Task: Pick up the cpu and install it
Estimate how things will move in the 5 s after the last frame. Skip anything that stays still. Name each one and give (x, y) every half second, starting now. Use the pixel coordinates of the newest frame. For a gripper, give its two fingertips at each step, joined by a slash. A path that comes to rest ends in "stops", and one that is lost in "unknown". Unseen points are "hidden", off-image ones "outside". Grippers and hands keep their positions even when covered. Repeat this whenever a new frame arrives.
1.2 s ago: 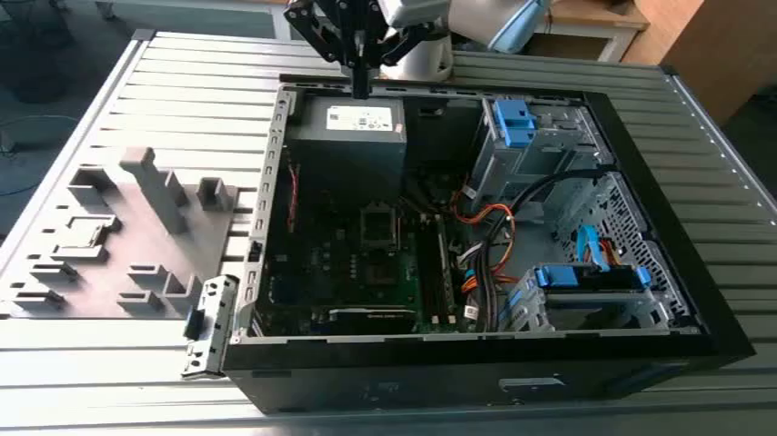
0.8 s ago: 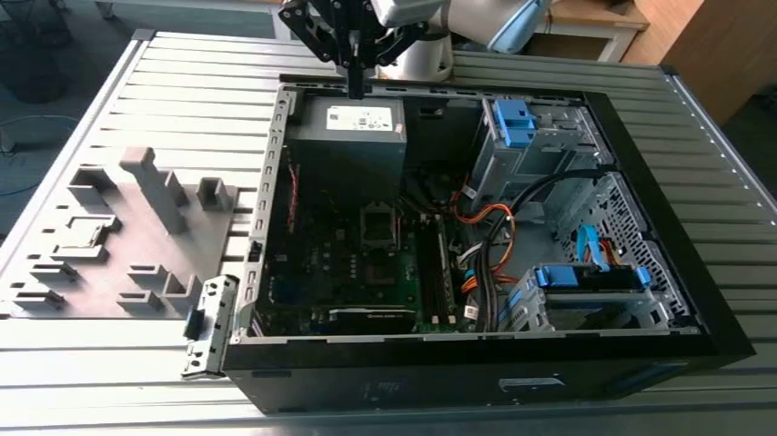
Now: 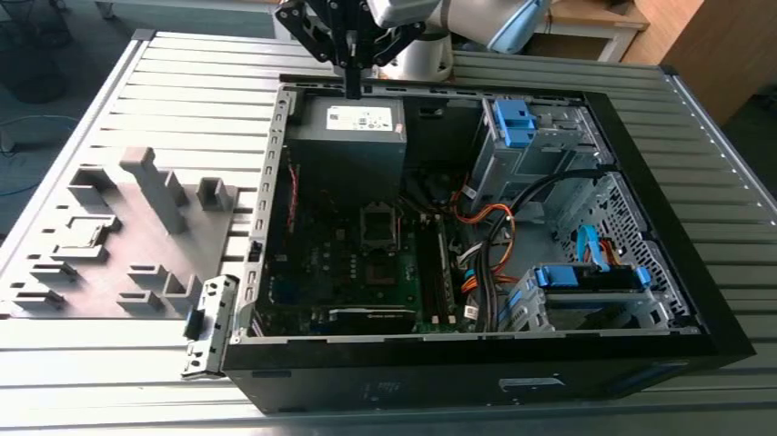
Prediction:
gripper: (355, 99)/(354, 99) (350, 99)/(350, 99) (345, 99)/(345, 99) (343, 99)/(342, 99) (341, 99)/(340, 99) (339, 99)/(338, 99) (336, 99)/(336, 99) stops

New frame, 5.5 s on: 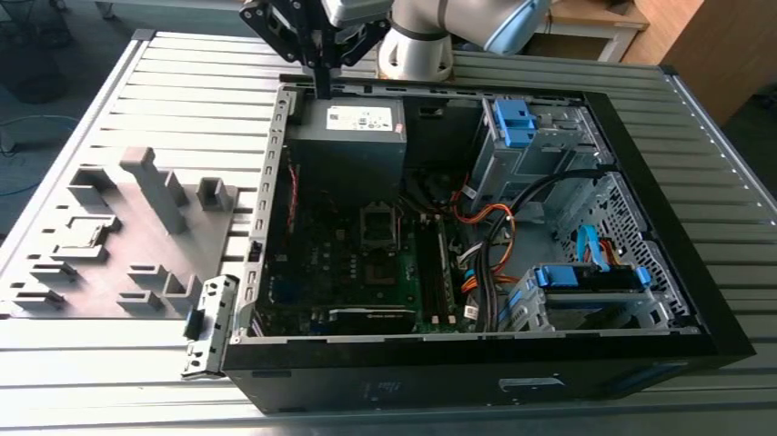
gripper: (325, 100)/(324, 99) (313, 100)/(313, 100) (307, 100)/(306, 100) (305, 101)/(304, 101) (304, 102)/(303, 102) (303, 102)/(302, 102) (301, 102)/(301, 102) (301, 102)/(301, 102) (295, 102)/(295, 102) (285, 102)/(284, 102) (275, 102)/(275, 102)

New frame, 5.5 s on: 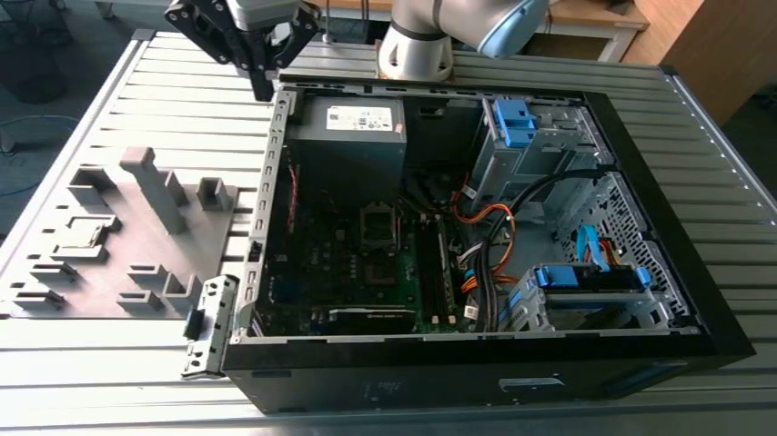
gripper: (267, 102)/(267, 102) (262, 102)/(262, 102) (262, 102)/(261, 102) (262, 102)/(261, 102) (260, 102)/(259, 102) (254, 102)/(254, 102) (248, 102)/(247, 102) (242, 102)/(242, 102) stops

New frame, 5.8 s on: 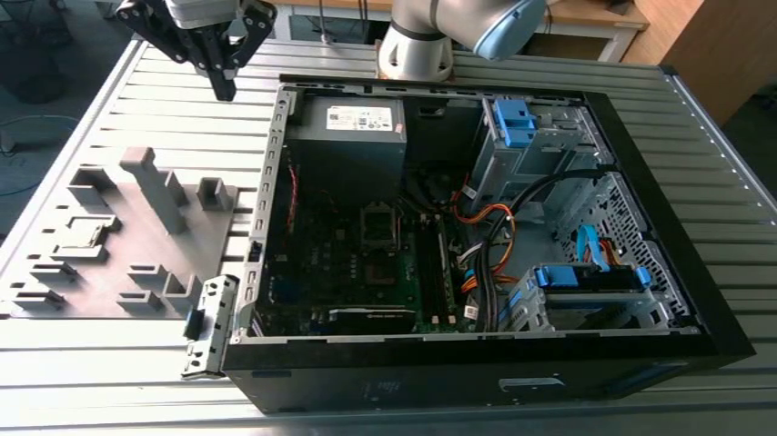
gripper: (229, 103)/(229, 102) (224, 103)/(223, 103) (215, 104)/(214, 104) (203, 106)/(202, 106) (193, 107)/(192, 107) (182, 108)/(182, 108) (169, 109)/(169, 109) (162, 110)/(161, 110) (161, 110)/(161, 110) (159, 109)/(158, 109) (155, 109)/(154, 109)

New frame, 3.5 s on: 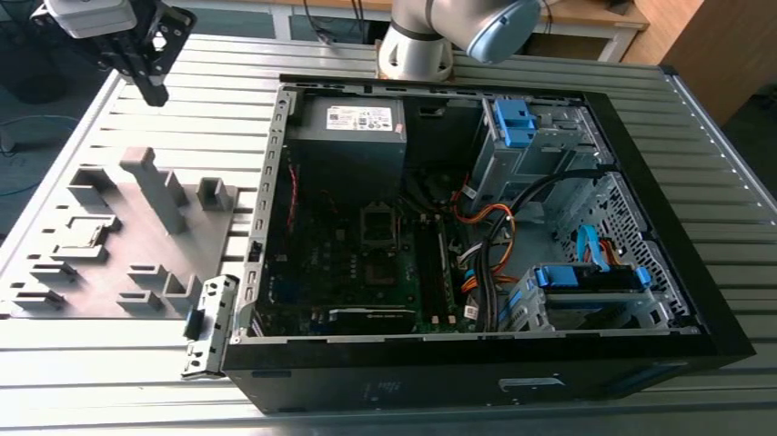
gripper: (162, 110)/(161, 110) (161, 110)/(161, 110) (159, 109)/(158, 109) (155, 109)/(154, 109) (154, 109)/(154, 109) (153, 110)/(153, 110) (152, 110)/(152, 110) (152, 110)/(152, 110) (150, 111)/(150, 111) (144, 112)/(143, 112) (133, 114)/(132, 114)

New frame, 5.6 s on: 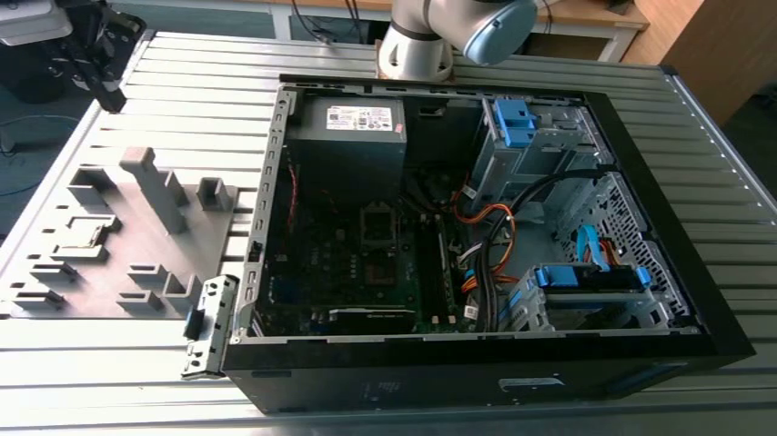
gripper: (120, 115)/(119, 115) (120, 116)/(119, 116) (118, 120)/(118, 120) (115, 129)/(114, 129) (110, 141)/(110, 141) (106, 152)/(105, 152) (98, 160)/(98, 160) (90, 169)/(90, 168) (85, 176)/(85, 176) (80, 182)/(80, 182) (76, 188)/(75, 188)

